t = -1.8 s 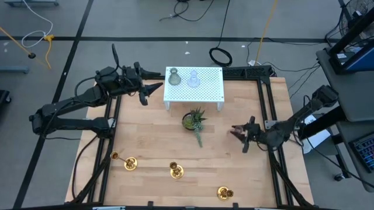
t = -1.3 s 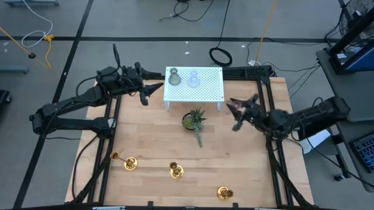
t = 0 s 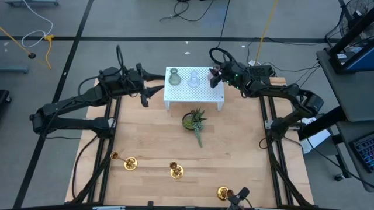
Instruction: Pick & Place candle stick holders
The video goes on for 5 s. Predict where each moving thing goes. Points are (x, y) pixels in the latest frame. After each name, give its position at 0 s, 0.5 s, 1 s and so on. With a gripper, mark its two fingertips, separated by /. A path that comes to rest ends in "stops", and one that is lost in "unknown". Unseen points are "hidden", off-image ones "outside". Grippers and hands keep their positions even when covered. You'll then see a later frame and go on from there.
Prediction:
robot's left gripper: (162, 77)/(164, 86) (162, 78)/(164, 87) (163, 82)/(164, 91) (161, 112)/(159, 120) (165, 137)/(161, 145) (157, 132)/(153, 141) (139, 129)/(135, 139) (129, 139)/(122, 148) (124, 143)/(116, 151) (120, 147)/(110, 155) (119, 150)/(109, 157)
robot's right gripper: (210, 68)/(213, 65) (209, 69)/(214, 65) (209, 68)/(215, 63) (210, 81)/(215, 73) (206, 104)/(208, 95) (205, 117)/(206, 107) stops

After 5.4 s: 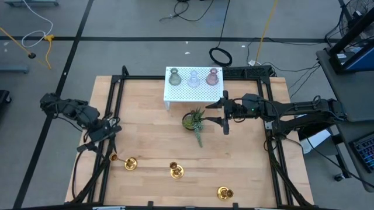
gold candlestick: (124, 162) (126, 160) (127, 159) (126, 160) (127, 159) (133, 155) (156, 141) (166, 109) (171, 88) (170, 83) (170, 83)
robot's left gripper: (117, 154)/(107, 160) (128, 157)/(119, 164) (132, 154)/(124, 162) (132, 153)/(124, 161) (130, 153)/(125, 159) (134, 154)/(133, 155) (158, 136)/(158, 137) (167, 100)/(167, 100) (172, 79)/(172, 79) (171, 74)/(172, 75) (171, 74)/(172, 76)
robot's right gripper: (205, 117)/(206, 107) (205, 117)/(206, 107) (205, 116)/(205, 107) (205, 116)/(205, 106) (205, 116)/(205, 106) (204, 115)/(205, 105) (198, 118)/(199, 108) stops

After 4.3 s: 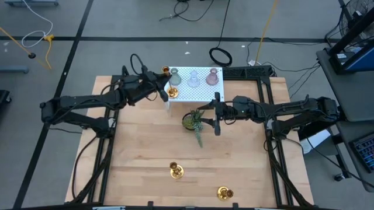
robot's left gripper: (170, 74)/(171, 75) (171, 75)/(172, 76) (170, 74)/(172, 77) (168, 76)/(173, 83) (159, 74)/(164, 82) (151, 75)/(157, 83) (151, 82)/(156, 90) (159, 108)/(158, 117) (164, 145)/(159, 153) (175, 161)/(171, 170) (179, 168)/(176, 173)
robot's right gripper: (197, 118)/(198, 108) (197, 118)/(198, 108) (197, 118)/(198, 108) (197, 118)/(198, 108) (197, 116)/(198, 107) (193, 95)/(194, 95) (198, 110)/(198, 110) (212, 144)/(211, 138) (217, 154)/(214, 146) (222, 152)/(219, 144) (222, 152)/(219, 144)

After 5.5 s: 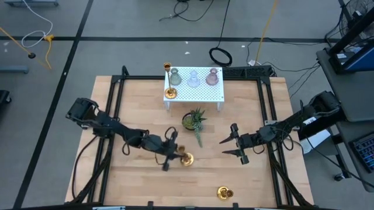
gold candlestick: (185, 156) (195, 119) (195, 96) (192, 88) stops
robot's left gripper: (187, 155)/(187, 156) (198, 116)/(198, 116) (195, 92)/(195, 92) (192, 87)/(192, 87) (191, 85)/(192, 86) (191, 84)/(192, 85) (191, 85)/(192, 86) (191, 84)/(193, 86) (190, 84)/(194, 88) (191, 85)/(194, 89) (190, 88)/(193, 92)

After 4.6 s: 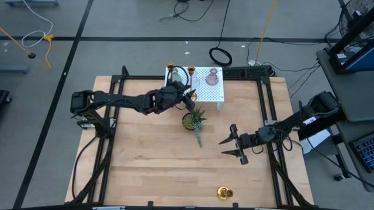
robot's left gripper: (190, 86)/(194, 90) (190, 89)/(193, 93) (185, 91)/(189, 95) (165, 101)/(168, 107) (155, 106)/(156, 107) stops
robot's right gripper: (221, 152)/(219, 144) (221, 152)/(219, 144) (220, 148)/(218, 141) (207, 132)/(207, 129) (189, 108)/(189, 108) (190, 96)/(190, 96) (190, 94)/(190, 94) (194, 105)/(194, 105) (214, 141)/(213, 137) (237, 174)/(233, 169) (235, 182)/(230, 177)

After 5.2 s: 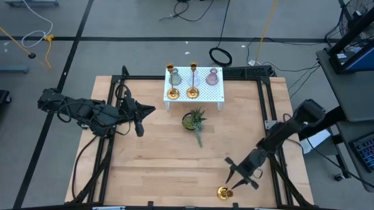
short gold candlestick: (224, 193) (224, 193) (214, 181) (203, 145) (206, 104) (212, 88) stops
robot's left gripper: (155, 107)/(155, 108) (155, 107)/(155, 108) (155, 107)/(155, 108) (155, 107)/(155, 108) (155, 110)/(156, 111) (155, 110)/(156, 112) (155, 110)/(156, 112) (153, 109)/(153, 111) (133, 99)/(134, 100) (143, 125)/(143, 126) (141, 128)/(140, 130)
robot's right gripper: (231, 189)/(226, 184) (225, 196)/(221, 192) (216, 186)/(215, 185) (199, 147)/(199, 146) (207, 94)/(207, 94) (212, 84)/(212, 83) (213, 85)/(215, 83) (213, 86)/(217, 82) (224, 100)/(228, 95) (232, 119)/(233, 113) (236, 121)/(236, 117)

